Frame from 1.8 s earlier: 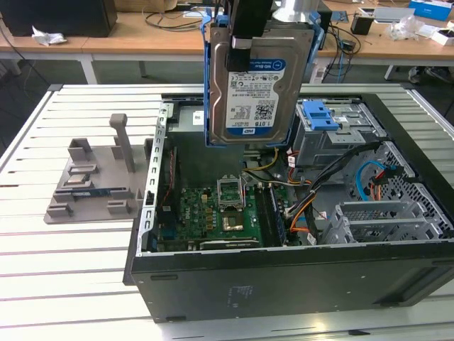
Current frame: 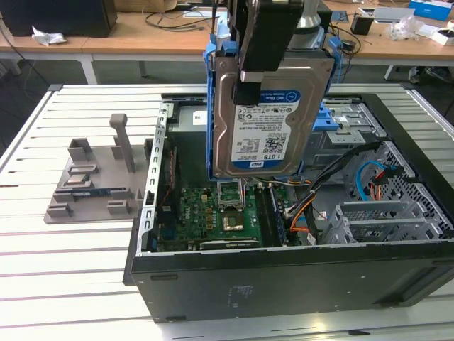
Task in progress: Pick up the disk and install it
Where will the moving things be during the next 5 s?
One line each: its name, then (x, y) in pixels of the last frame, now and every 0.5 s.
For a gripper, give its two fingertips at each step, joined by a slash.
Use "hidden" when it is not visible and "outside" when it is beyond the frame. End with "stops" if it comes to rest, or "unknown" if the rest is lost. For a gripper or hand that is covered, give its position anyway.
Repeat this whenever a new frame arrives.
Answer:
hard disk in blue caddy: (267, 114) (279, 115) (290, 116) (302, 117) (307, 117) (313, 118) (320, 119) (328, 120) (344, 123) (358, 125) (368, 126)
gripper: (247, 90)/(252, 105) (260, 91)/(266, 107) (275, 92)/(281, 107) (282, 92)/(289, 108) (288, 93)/(296, 109) (295, 94)/(302, 110) (300, 95)/(308, 111) (306, 96)/(315, 112) (326, 100)/(336, 116) (338, 101)/(349, 117) (349, 102)/(361, 118)

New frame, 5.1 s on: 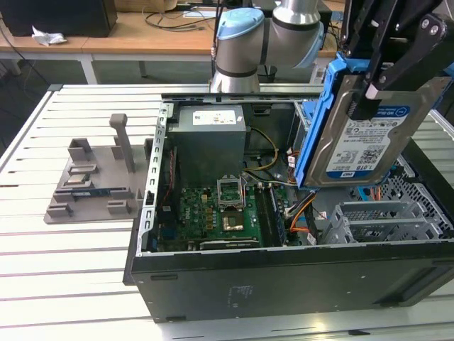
hard disk in blue caddy: (370, 126) (376, 129) (382, 132) (388, 134) (394, 137) (402, 143) (408, 148) (413, 154) (414, 155) (416, 156) (416, 159)
gripper: (351, 102)/(362, 119) (359, 104)/(371, 120) (368, 106)/(380, 122) (372, 108)/(385, 124) (377, 112)/(390, 128) (388, 116)/(401, 133) (393, 124)/(406, 140) (400, 131)/(413, 147) (403, 132)/(417, 148) stops

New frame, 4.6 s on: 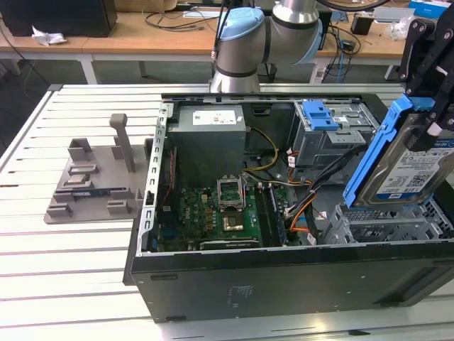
hard disk in blue caddy: (416, 156) (415, 159) (414, 162) (413, 165) (413, 168) (410, 172) (405, 178) (401, 184) (396, 189) (391, 197) (383, 208)
gripper: (404, 132)/(417, 148) (404, 132)/(417, 148) (403, 135)/(416, 151) (402, 137)/(415, 153) (401, 140)/(414, 157) (398, 148)/(410, 164) (393, 155)/(405, 172) (389, 161)/(400, 177) (386, 166)/(396, 183) (382, 171)/(393, 187) (382, 171)/(393, 188)

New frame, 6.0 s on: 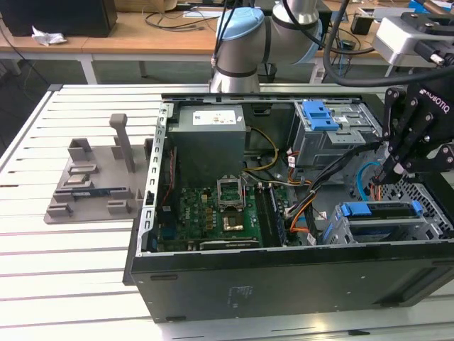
gripper: (384, 175)/(390, 184) (387, 179)/(387, 180) (388, 179)/(388, 179) (400, 176)/(400, 176) (406, 176)/(406, 177) (410, 177)/(410, 177) (417, 176)/(417, 176) (424, 175)/(424, 175) (426, 174)/(427, 174) (417, 169)/(418, 169) (410, 169)/(410, 169)

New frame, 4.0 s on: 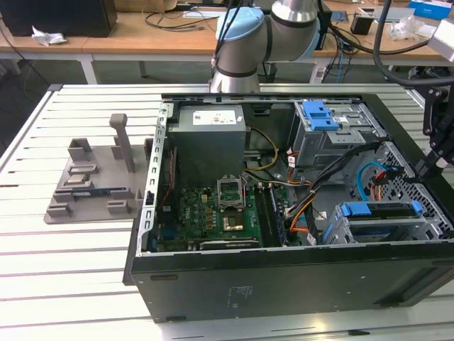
gripper: (426, 174)/(427, 174) (417, 169)/(418, 169) (410, 169)/(410, 169) (409, 168)/(409, 169) (409, 168)/(409, 169) (404, 161)/(414, 174) (396, 157)/(405, 170) (393, 160)/(403, 172) (393, 161)/(402, 174) (396, 166)/(399, 170) (396, 166)/(399, 169)

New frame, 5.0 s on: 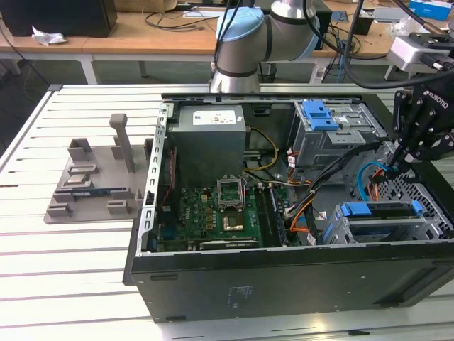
red and orange power cable with black connector: (379, 179) (381, 184) (383, 188) (385, 193) (385, 195) stops
gripper: (396, 166)/(399, 169) (401, 175)/(403, 178) (403, 187)/(405, 190) (404, 193)/(407, 196) (403, 196)/(405, 199) (401, 196)/(404, 200) (400, 198)/(403, 201) (401, 196)/(403, 200) (402, 199)/(404, 203) (401, 201)/(404, 205) (399, 199)/(401, 202)

